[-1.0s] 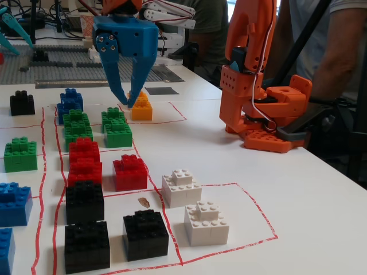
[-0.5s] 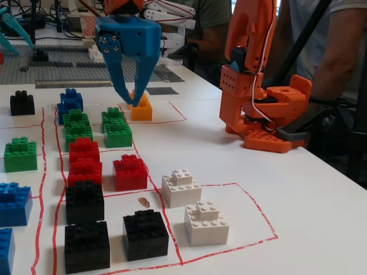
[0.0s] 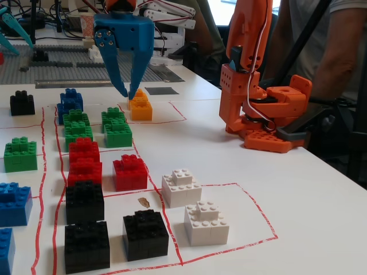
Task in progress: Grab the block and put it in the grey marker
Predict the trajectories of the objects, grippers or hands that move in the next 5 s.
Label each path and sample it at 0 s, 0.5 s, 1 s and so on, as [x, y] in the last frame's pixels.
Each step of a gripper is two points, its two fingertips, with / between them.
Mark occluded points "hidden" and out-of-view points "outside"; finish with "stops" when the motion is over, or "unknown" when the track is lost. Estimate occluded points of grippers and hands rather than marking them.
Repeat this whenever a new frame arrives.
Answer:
orange toy brick: [141, 109] [141, 109] [141, 109] [141, 109] [141, 109] [140, 109] [138, 108] [134, 103] [127, 92] [123, 70] [142, 58]
gripper: [126, 100]/[126, 100] [146, 84]/[146, 84] [151, 75]/[154, 75] [157, 80]/[182, 75] [159, 99]/[186, 90] [156, 111]/[185, 102] [147, 113]/[166, 109] [149, 112]/[162, 109] [138, 98]/[152, 95] [131, 78]/[145, 77] [145, 65]/[158, 65]

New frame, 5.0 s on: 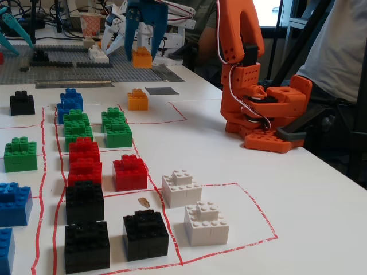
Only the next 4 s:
orange toy brick: [142, 58] [158, 68] [164, 80] [165, 84] stops
gripper: [145, 65]/[158, 65] [162, 74]/[173, 74] [166, 84]/[177, 84] [168, 88]/[193, 87] [170, 79]/[198, 77] [155, 58]/[164, 58] [145, 85]/[145, 85] [137, 95]/[137, 95] [127, 97]/[127, 97]

